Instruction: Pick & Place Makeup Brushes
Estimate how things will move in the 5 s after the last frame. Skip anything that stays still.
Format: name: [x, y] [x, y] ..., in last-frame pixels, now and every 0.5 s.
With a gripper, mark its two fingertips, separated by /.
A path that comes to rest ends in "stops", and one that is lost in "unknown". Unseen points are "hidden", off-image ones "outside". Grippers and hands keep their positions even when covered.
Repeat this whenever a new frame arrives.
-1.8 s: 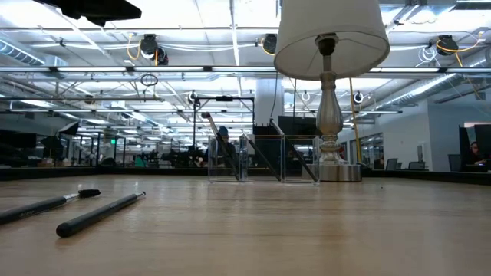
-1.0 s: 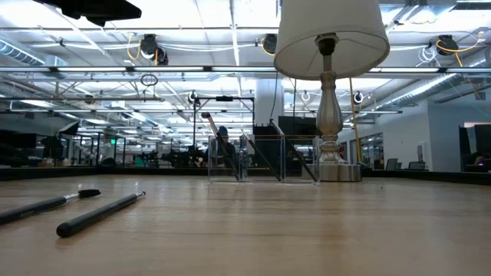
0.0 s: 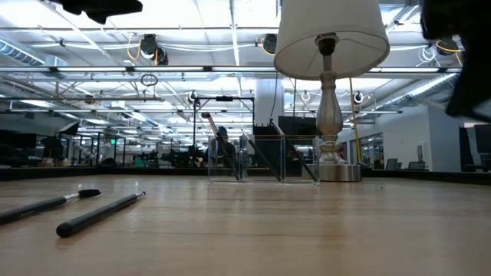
slim black angled makeup brush: hidden [328, 47] [275, 26] [238, 20] [208, 21] [197, 27] [196, 27] [196, 28] [184, 25] [163, 22] [195, 34]
robot's left gripper: [141, 7]/[140, 5] outside outside outside outside outside outside outside outside outside [194, 16]/[194, 15]
robot's right gripper: [440, 104]/[440, 104] [306, 7]/[306, 7] outside outside outside outside outside outside [211, 3]/[220, 9] [280, 49]/[280, 49] [311, 83]/[311, 83]

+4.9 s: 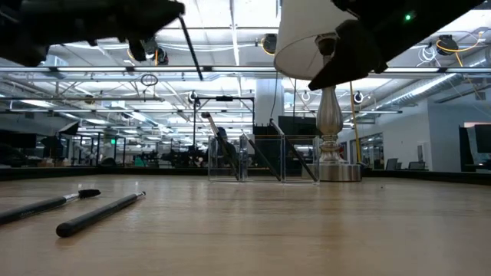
slim black angled makeup brush: [185, 29] [236, 53] [254, 75] [261, 82] [259, 96] [252, 136] [259, 139] [250, 145] stops
robot's left gripper: [183, 7]/[182, 6] [233, 32]/[234, 31] [254, 58]/[255, 58] [267, 51]/[268, 51] [260, 85]/[261, 85] [249, 109]/[250, 109] [256, 113]/[261, 112] [237, 40]/[248, 40] outside outside [184, 23]/[183, 22]
robot's right gripper: [307, 81]/[307, 81] [333, 100]/[333, 100] [344, 97]/[344, 97] [349, 106]/[349, 106] [342, 99]/[342, 99] [343, 101]/[343, 101] [343, 101]/[343, 101] [344, 104]/[344, 104] [342, 97]/[342, 97] [349, 78]/[349, 78] [348, 70]/[348, 70]

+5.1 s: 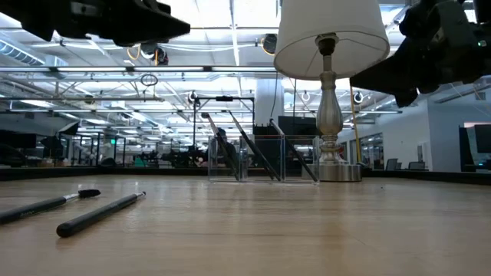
black fine-tipped makeup brush: [101, 214] [101, 214] [101, 214] [101, 214] [101, 214] [101, 214] [101, 214] [107, 215] [138, 214] [202, 213] [267, 212]
robot's left gripper: [187, 29]/[186, 28] [184, 39]/[184, 39] [139, 45]/[138, 45] [125, 105]/[124, 105] [114, 175]/[113, 175] [110, 165]/[109, 165] [98, 168]/[97, 168] [106, 204]/[104, 204] [132, 196]/[130, 196] [149, 167]/[146, 168] outside
robot's right gripper: [347, 74]/[347, 74] [310, 83]/[310, 83] [292, 60]/[292, 60] [292, 54]/[292, 54] [295, 47]/[295, 47] [297, 43]/[297, 43] [297, 43]/[297, 43] [298, 45]/[298, 45] [297, 47]/[297, 47] [301, 56]/[301, 56] [315, 42]/[315, 42]

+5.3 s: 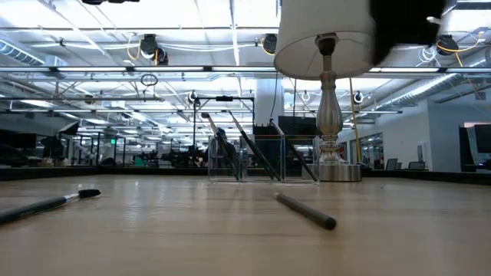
black fine-tipped makeup brush: [305, 211] [359, 210] [413, 209] [443, 205] [441, 202] [434, 200] [386, 137] [313, 66] [287, 62] [290, 89] [289, 109]
robot's left gripper: outside outside outside [167, 2]/[164, 2] [167, 1]/[164, 1] [166, 3]/[163, 3] outside [147, 0]/outside [138, 4]/[134, 3] stops
robot's right gripper: [357, 56]/[357, 56] [350, 129]/[355, 132] [338, 134]/[358, 142] [424, 197]/[446, 199] [472, 245]/[489, 241] outside [374, 156]/[374, 156] [281, 27]/[281, 27] [293, 58]/[293, 58] [286, 78]/[286, 78] [284, 102]/[284, 102]

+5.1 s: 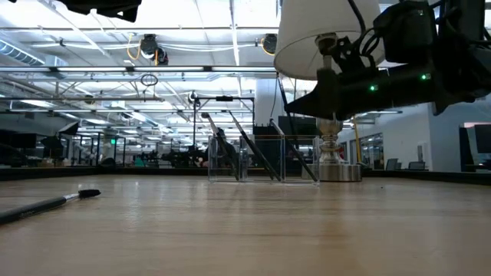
black fine-tipped makeup brush: [288, 113] [292, 126] [292, 126] [292, 126] [291, 127] [292, 139] [292, 151] stops
black spoolie makeup brush: [46, 205] [46, 205] [46, 205] [46, 205] [46, 205] [46, 205] [46, 205] [46, 205] [46, 205] [46, 205] [57, 207]
robot's left gripper: [140, 0]/outside outside outside outside [150, 9]/[146, 9] [151, 9]/[147, 8] [151, 9]/[147, 8] [151, 36]/[148, 35] [6, 118]/outside outside [26, 201]/[25, 200]
robot's right gripper: [284, 104]/[284, 104] [287, 117]/[287, 117] [286, 118]/[286, 118] [286, 117]/[287, 118] [286, 119]/[287, 119] [285, 120]/[286, 121] [284, 112]/[286, 113] [284, 77]/[284, 77] [304, 76]/[304, 76] [293, 43]/[293, 43] [293, 44]/[293, 44]

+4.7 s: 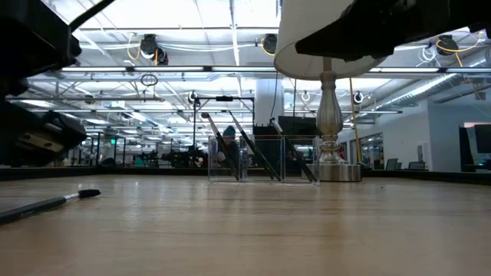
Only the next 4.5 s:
black spoolie makeup brush: [46, 205] [64, 208] [105, 206] [146, 204] [187, 202] stops
robot's left gripper: outside [72, 194]/[71, 193] [91, 192]/[89, 191] [91, 220]/[90, 220] [199, 173]/[197, 172] [195, 45]/[194, 44] outside outside [118, 5]/[114, 5] [116, 15]/[112, 14]
robot's right gripper: [291, 39]/[291, 39] [293, 46]/[293, 46] [291, 48]/[291, 48] [291, 47]/[291, 48] [291, 48]/[291, 48] [295, 51]/[295, 51] [282, 17]/[282, 17] [195, 14]/[195, 14] [134, 87]/[144, 93] [153, 140]/[192, 153]

